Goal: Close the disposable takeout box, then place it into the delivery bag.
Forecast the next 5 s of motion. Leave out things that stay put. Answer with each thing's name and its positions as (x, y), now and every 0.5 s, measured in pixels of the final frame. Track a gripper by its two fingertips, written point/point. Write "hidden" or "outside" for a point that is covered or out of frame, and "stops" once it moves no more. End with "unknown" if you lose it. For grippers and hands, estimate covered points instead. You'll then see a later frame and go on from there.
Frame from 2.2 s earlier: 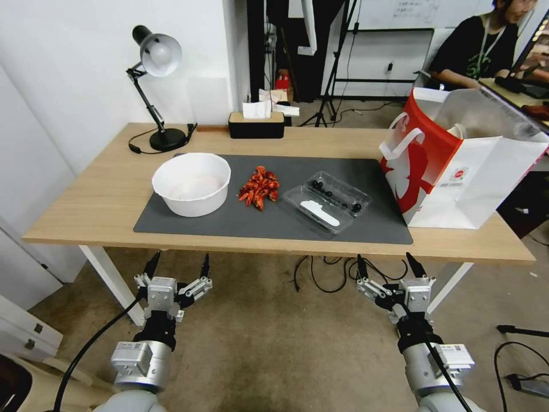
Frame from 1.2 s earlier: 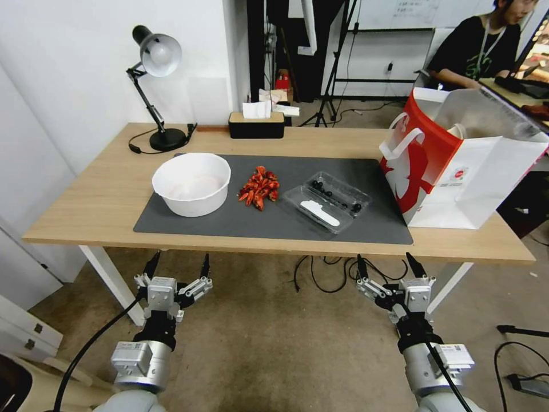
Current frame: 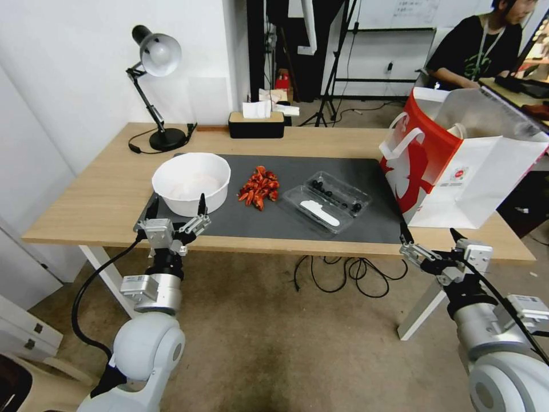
clear plastic takeout box: (327, 202) (327, 202) (327, 202) (327, 202) (327, 202) (326, 200) (323, 197) (318, 194) (313, 192) (311, 190) (311, 188)
robot's left gripper: (158, 198)/(202, 194) (155, 201)/(199, 197) (170, 198)/(212, 197) (165, 202)/(208, 201) (165, 202)/(207, 201) (164, 205)/(206, 204) (163, 208)/(206, 207) (161, 209)/(204, 208) stops
robot's right gripper: (451, 227)/(403, 222) (412, 220)/(376, 216) (391, 225)/(366, 210) (371, 214)/(351, 194) (359, 217)/(338, 197) (347, 218)/(325, 200) (337, 215)/(315, 198) (331, 212)/(308, 195) (319, 211)/(296, 195) (312, 209)/(289, 193) (308, 208)/(285, 192)

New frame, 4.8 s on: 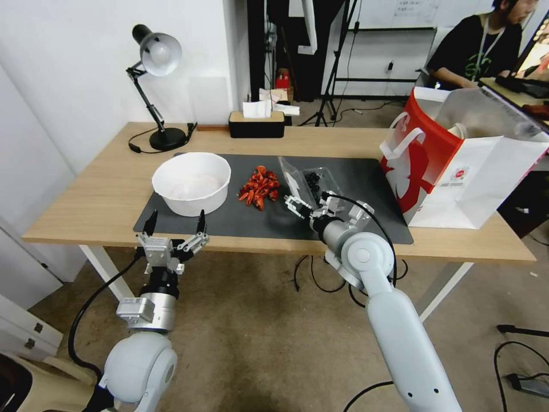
robot's left gripper: (157, 211)/(202, 210) (157, 210)/(201, 210) (156, 210)/(201, 210) (158, 208)/(203, 208) (165, 208)/(209, 208) (175, 213)/(219, 213) (185, 214)/(229, 215) (205, 191)/(248, 195) (233, 186)/(272, 191) (276, 215)/(312, 213) (286, 207)/(320, 205)
robot's right gripper: (307, 208)/(284, 192) (307, 209)/(284, 193) (301, 209)/(279, 193) (313, 220)/(287, 208) (378, 205)/(342, 203) (410, 214)/(368, 218) (409, 218)/(369, 222) (423, 210)/(383, 210) (413, 210)/(375, 211) (410, 213)/(372, 213) (406, 216)/(369, 216)

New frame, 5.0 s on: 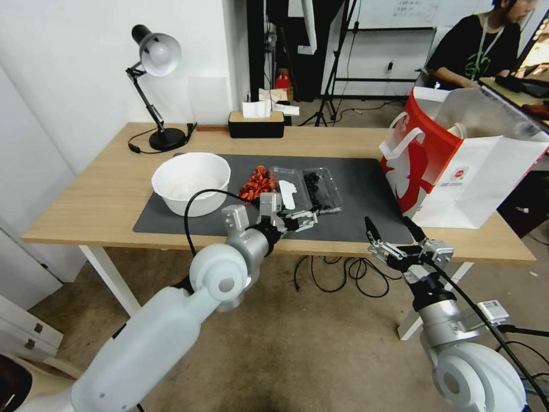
clear plastic takeout box: (305, 191) (305, 191) (305, 191) (306, 190) (307, 189) (308, 188) (311, 186) (316, 185) (319, 185) stops
robot's left gripper: (286, 207)/(320, 205) (275, 209)/(308, 209) (270, 212)/(302, 212) (277, 212)/(309, 213) (277, 207)/(309, 209) (284, 197)/(317, 200) (290, 190)/(323, 194) (301, 184)/(335, 190) (315, 184)/(349, 190) (323, 183)/(357, 189) (324, 186)/(357, 190)
robot's right gripper: (406, 216)/(369, 216) (402, 217)/(365, 217) (400, 215)/(362, 216) (404, 209)/(366, 210) (400, 210)/(363, 211) (401, 211)/(364, 211) (403, 211)/(365, 212) (407, 210)/(369, 211) (411, 211)/(373, 211) (414, 212)/(376, 212) (420, 212)/(381, 212)

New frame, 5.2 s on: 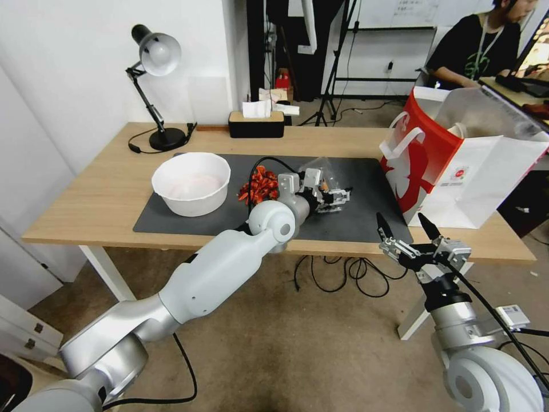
clear plastic takeout box: (321, 186) (321, 189) (321, 189) (321, 189) (321, 189) (321, 189) (321, 189) (319, 189) (315, 189) (312, 190) (310, 190)
robot's left gripper: (319, 185)/(351, 187) (317, 188)/(345, 190) (322, 189)/(334, 190) (327, 193)/(327, 193) (327, 197)/(328, 197) (326, 199)/(326, 199) (326, 204)/(326, 204) (326, 202)/(326, 202) (324, 203)/(324, 203) stops
robot's right gripper: (420, 212)/(381, 212) (418, 211)/(379, 211) (417, 211)/(378, 211) (422, 207)/(383, 204) (404, 216)/(378, 199) (386, 199)/(364, 182) (364, 193)/(342, 175) (351, 198)/(329, 180) (342, 199)/(322, 180) (334, 197)/(321, 184) (331, 198)/(325, 193)

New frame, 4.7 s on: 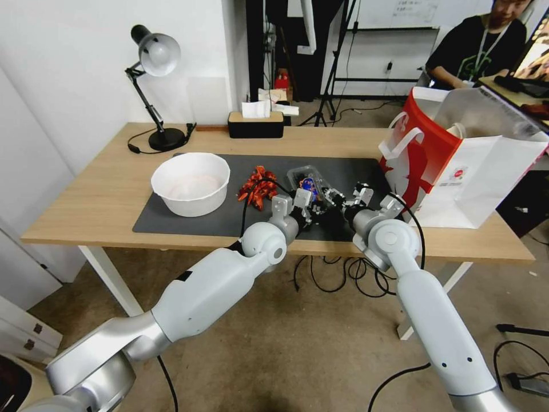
clear plastic takeout box: (311, 190) (309, 191) (307, 191) (306, 191) (305, 189) (311, 190) (317, 191) (318, 190) (316, 188) (315, 173) (373, 81)
robot's left gripper: (322, 205)/(322, 206) (321, 206)/(321, 206) (320, 203)/(321, 203) (308, 184)/(318, 186) (276, 175)/(286, 176) (237, 192)/(248, 192) (223, 201)/(252, 202) (187, 201)/(224, 201) (167, 219)/(204, 217) (167, 224)/(204, 222) (170, 227)/(207, 225)
robot's right gripper: (333, 197)/(323, 188) (329, 199)/(327, 197) (327, 200)/(326, 199) (327, 200)/(325, 199) (327, 195)/(325, 194) (331, 194)/(330, 193) (342, 195)/(340, 194) (345, 195)/(344, 194) (345, 195)/(343, 194) (340, 176)/(338, 175) (401, 86)/(399, 85)

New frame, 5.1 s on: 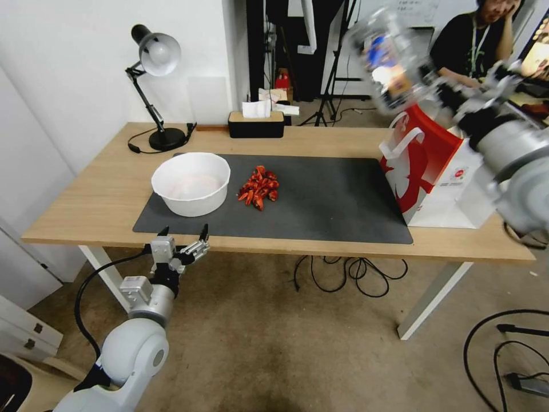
clear plastic takeout box: (388, 61) (483, 57) hidden hidden hidden hidden hidden hidden hidden hidden hidden
robot's left gripper: (169, 227)/(206, 224) (163, 229)/(201, 226) (161, 230)/(199, 226) (161, 230)/(199, 226) (161, 228)/(199, 225) (158, 229)/(196, 225) (152, 238)/(192, 235) (156, 249)/(196, 248) (163, 255)/(202, 254) stops
robot's right gripper: (419, 72)/(417, 71) (519, 61)/(517, 60) (506, 110)/(500, 106) (522, 97)/(500, 77) (507, 66)/(468, 56) (450, 155)/(406, 157) (429, 216)/(385, 217) (415, 237)/(370, 240) (400, 255)/(357, 256) (393, 256)/(351, 257) (395, 254)/(352, 256)

